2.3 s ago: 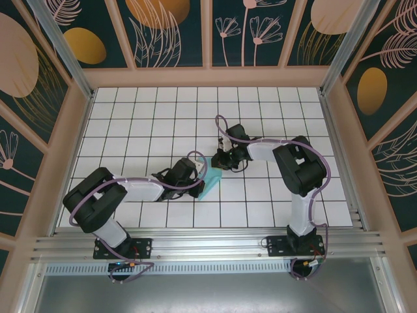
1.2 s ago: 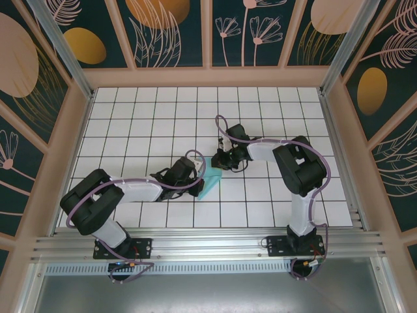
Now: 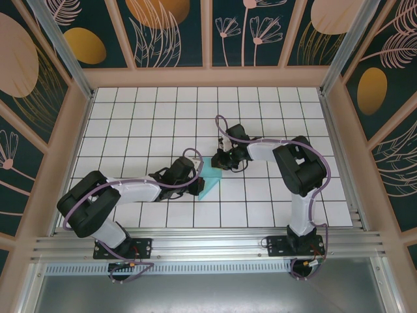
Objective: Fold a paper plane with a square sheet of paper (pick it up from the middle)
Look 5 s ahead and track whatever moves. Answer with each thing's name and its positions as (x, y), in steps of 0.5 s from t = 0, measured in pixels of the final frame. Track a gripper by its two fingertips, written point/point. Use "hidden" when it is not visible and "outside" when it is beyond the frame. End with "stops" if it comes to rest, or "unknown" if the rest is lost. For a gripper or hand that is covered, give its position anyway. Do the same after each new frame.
robot's right gripper: (212, 167)/(214, 167) (212, 167)/(214, 167) (212, 167)/(214, 167) (214, 159)/(216, 160) (207, 179)/(208, 179) (210, 184)/(210, 184) (214, 178)/(214, 178) (216, 177)/(216, 177) (219, 175)/(219, 175) (223, 171)/(223, 172) (214, 169)/(215, 170)

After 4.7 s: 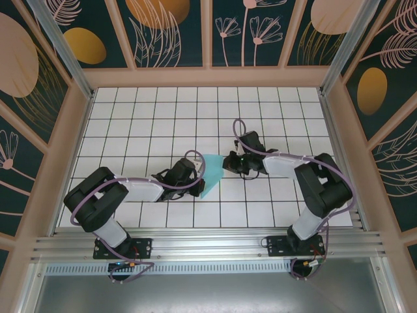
robot's left gripper: (203, 185)/(203, 185) (203, 185)/(203, 185) (201, 184)/(203, 184) (201, 172)/(203, 173) (214, 185)/(215, 185) (210, 188)/(211, 188) (209, 190)/(210, 190) (210, 192)/(210, 192) (205, 192)/(207, 192) (203, 192)/(203, 192) (197, 193)/(198, 193)
robot's right gripper: (224, 166)/(225, 167) (211, 176)/(212, 176) stops

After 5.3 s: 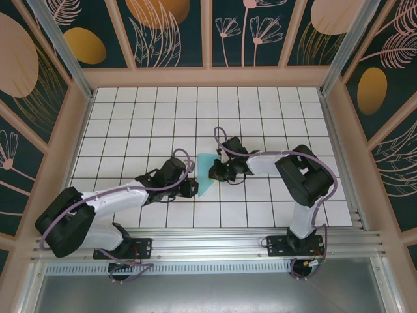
teal folded paper: (208, 171) (208, 171) (208, 170) (208, 170) (209, 169) (211, 167) (212, 166) (212, 166) stops
robot's left gripper: (196, 188)/(198, 188) (205, 182)/(206, 182) (196, 176)/(201, 175) (195, 178)/(201, 177) (199, 178)/(200, 177) (202, 173)/(202, 173) (201, 173)/(202, 174) (201, 173)/(201, 173) (200, 172)/(201, 172) stops

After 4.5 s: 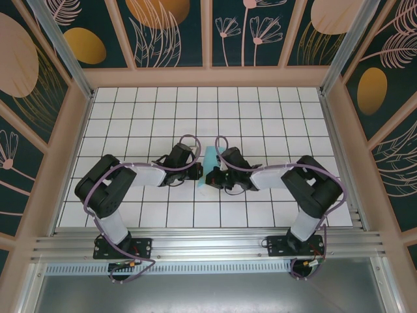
robot's right gripper: (206, 181)/(206, 181) (210, 182)/(210, 182) (203, 183)/(204, 183) (201, 183)/(202, 183) (202, 180)/(202, 180) (203, 183)/(203, 183) (211, 169)/(212, 169) (212, 170)/(212, 170) (210, 175)/(211, 176) (220, 166)/(220, 166) (220, 162)/(223, 164)

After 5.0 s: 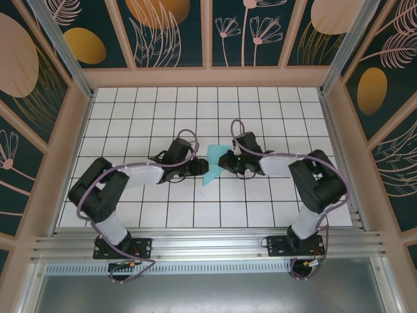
robot's left gripper: (201, 168)/(208, 167) (208, 161)/(210, 161) (208, 168)/(209, 168) (205, 170)/(209, 170) (201, 174)/(210, 176) (196, 183)/(207, 186) (197, 184)/(205, 186) (198, 182)/(204, 184) (198, 182)/(205, 184) (196, 181)/(205, 184) (200, 182)/(202, 183)
robot's right gripper: (219, 164)/(222, 165) (225, 164)/(232, 168) (218, 163)/(224, 167) (215, 164)/(217, 165) (211, 169)/(211, 169) (207, 171)/(209, 172) stops

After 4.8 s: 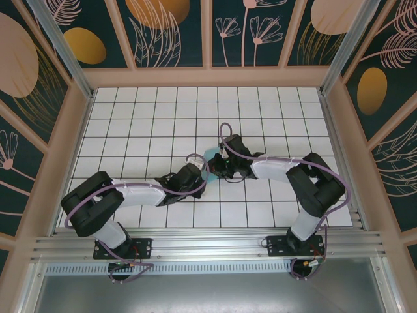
teal folded paper: (212, 167) (215, 170) (219, 173) (222, 175) stops
robot's left gripper: (198, 182)/(203, 184) (200, 183)/(201, 183) (205, 184)/(205, 185) (209, 188)/(209, 188) (212, 188)/(212, 188) stops
robot's right gripper: (207, 169)/(208, 170) (208, 168)/(213, 170) (214, 158)/(222, 161) (212, 167)/(216, 169) (212, 171)/(215, 172) (214, 169)/(218, 171) (219, 170)/(223, 171) (216, 169)/(220, 171) (221, 162)/(227, 164) (212, 165)/(219, 167) (214, 162)/(220, 164)

